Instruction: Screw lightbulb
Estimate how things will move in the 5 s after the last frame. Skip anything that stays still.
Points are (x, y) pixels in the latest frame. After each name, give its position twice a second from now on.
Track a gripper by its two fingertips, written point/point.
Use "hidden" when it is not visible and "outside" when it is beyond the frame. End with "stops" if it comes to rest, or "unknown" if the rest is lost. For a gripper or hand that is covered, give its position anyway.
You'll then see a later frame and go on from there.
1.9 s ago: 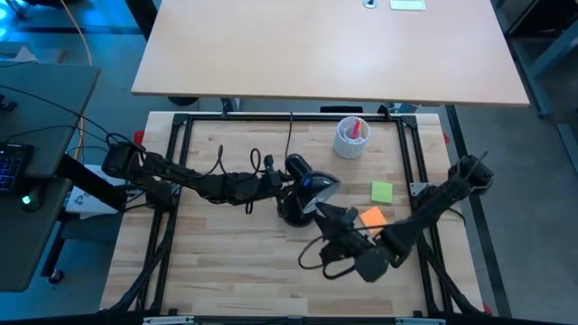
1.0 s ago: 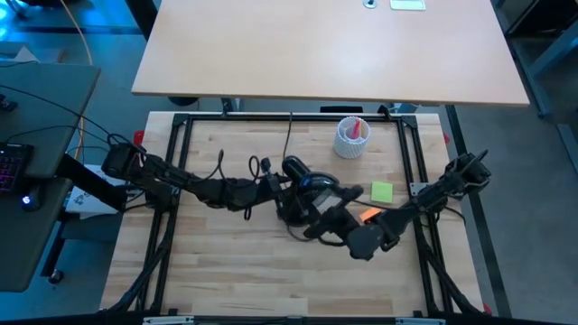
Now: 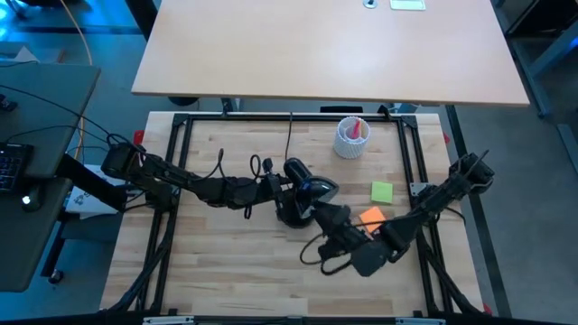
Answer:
robot's left gripper: (301, 183)/(302, 186) (301, 184)/(302, 187) (301, 185)/(302, 188) (301, 186)/(302, 189) (302, 186)/(303, 190) (301, 185)/(302, 188) (300, 185)/(301, 188) (300, 185)/(302, 190) (294, 179)/(295, 193) (277, 173)/(279, 188) (295, 185)/(299, 199)
robot's right gripper: (310, 210)/(311, 201) (308, 195)/(311, 184) (301, 189)/(319, 176) (306, 207)/(322, 190) (308, 200)/(311, 189) (302, 189)/(320, 176) (307, 194)/(325, 179) (326, 231)/(338, 214) (332, 238)/(346, 220) stops

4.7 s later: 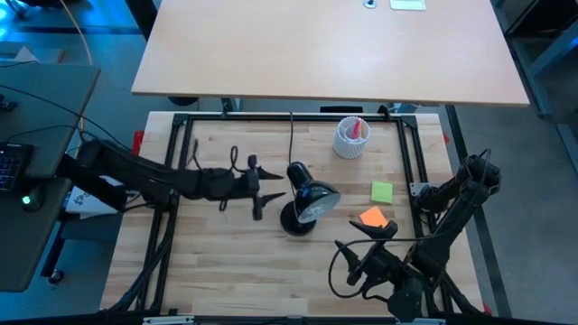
black desk lamp: (307, 198) (306, 198) (304, 198) (299, 199) (298, 197) (298, 195) (297, 193) stops
white lightbulb: (314, 199) (313, 198) (311, 198) (303, 202) (302, 199) (302, 197) (302, 194) stops
robot's left gripper: (283, 179)/(285, 193) (302, 182)/(307, 195) (299, 181)/(301, 187) (298, 187)/(298, 191) (297, 187)/(297, 191) (296, 183)/(297, 186) (295, 180)/(296, 184) (294, 179)/(295, 186) (293, 177)/(294, 186) (283, 173)/(285, 189) (265, 167)/(268, 183)
robot's right gripper: (335, 240)/(349, 221) (334, 237)/(348, 219) (334, 237)/(348, 219) (334, 237)/(348, 219) (321, 238)/(334, 218) (319, 230)/(334, 211) (302, 236)/(312, 215) (304, 240)/(313, 218) (304, 240)/(312, 218) (302, 238)/(311, 216) (300, 232)/(309, 211)

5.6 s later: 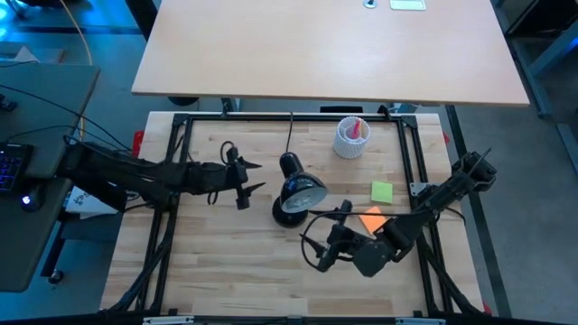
robot's left gripper: (261, 166)/(264, 182) (270, 173)/(273, 189) (284, 173)/(286, 189) (273, 176)/(271, 193) (290, 174)/(288, 189) (296, 179)/(296, 183) (286, 178)/(286, 180) (276, 177)/(280, 190) (259, 165)/(264, 181) (262, 166)/(266, 181) (264, 161)/(267, 175)
robot's right gripper: (300, 233)/(309, 212) (302, 220)/(313, 199) (293, 207)/(309, 190) (290, 233)/(301, 210) (306, 240)/(315, 218) (307, 241)/(316, 219) (315, 237)/(319, 215) (318, 234)/(322, 214) (332, 235)/(341, 218) (306, 245)/(313, 223) (302, 219)/(311, 198)

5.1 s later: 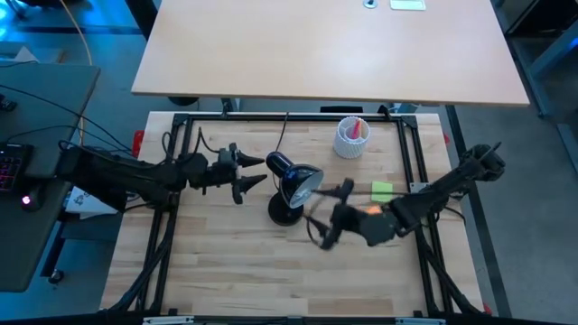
white lightbulb: (300, 184) (300, 182) (301, 177) (302, 173) (305, 172) stops
robot's right gripper: (302, 216)/(310, 193) (298, 192)/(310, 175) (291, 179)/(303, 164) (295, 174)/(302, 159) (304, 170)/(300, 164) (303, 175)/(301, 167) (303, 176)/(301, 164) (303, 184)/(304, 167) (301, 193)/(315, 175) (299, 176)/(314, 162) (296, 173)/(307, 156)

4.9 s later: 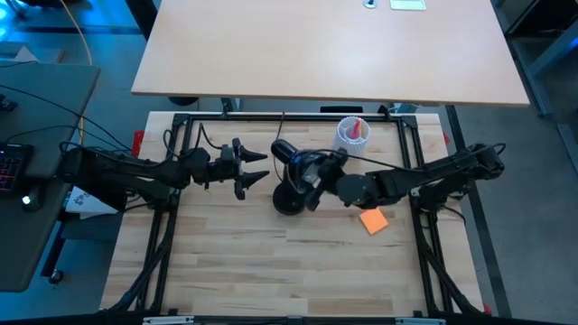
black desk lamp: (297, 176) (296, 175) (299, 173) (301, 172) (298, 172) (296, 168) (296, 167) stops
white lightbulb: (306, 170) (306, 168) (309, 166) (310, 165) (307, 166) (307, 161) (307, 159) stops
robot's right gripper: (295, 175)/(307, 158) (303, 169)/(302, 157) (308, 164)/(309, 152) (305, 166)/(308, 152) (311, 156)/(304, 152) (303, 160)/(299, 150) (308, 157)/(309, 142) (305, 175)/(317, 155) (297, 168)/(311, 155) (295, 157)/(307, 144) (304, 155)/(307, 141)

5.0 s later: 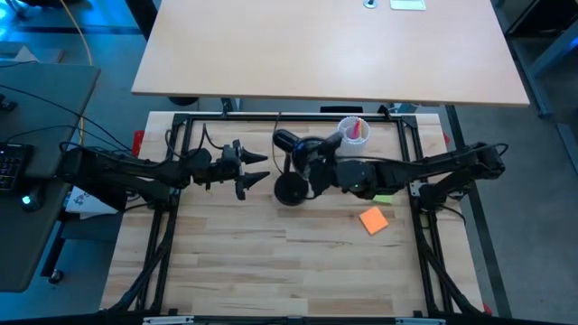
black desk lamp: (299, 164) (300, 161) (301, 161) (301, 161) (301, 161) (301, 161) (301, 161) (301, 159) (301, 157) (299, 153) (293, 141)
white lightbulb: (310, 156) (310, 155) (315, 160) (323, 176) (340, 215) (321, 227) (301, 236) stops
robot's left gripper: (268, 158)/(270, 172) (268, 158)/(270, 172) (268, 158)/(270, 172) (268, 158)/(270, 172) (268, 164)/(270, 179) (268, 176)/(269, 191) (267, 176)/(269, 191) (261, 177)/(266, 191) (270, 190)/(275, 202) (269, 176)/(277, 186) (256, 160)/(265, 169)
robot's right gripper: (304, 155)/(307, 141) (312, 151)/(313, 138) (311, 156)/(317, 141) (318, 178)/(328, 164) (338, 222)/(343, 206) (320, 236)/(322, 222) (302, 244)/(302, 227) (307, 234)/(309, 216) (311, 199)/(321, 186) (302, 191)/(314, 180) (281, 190)/(292, 178)

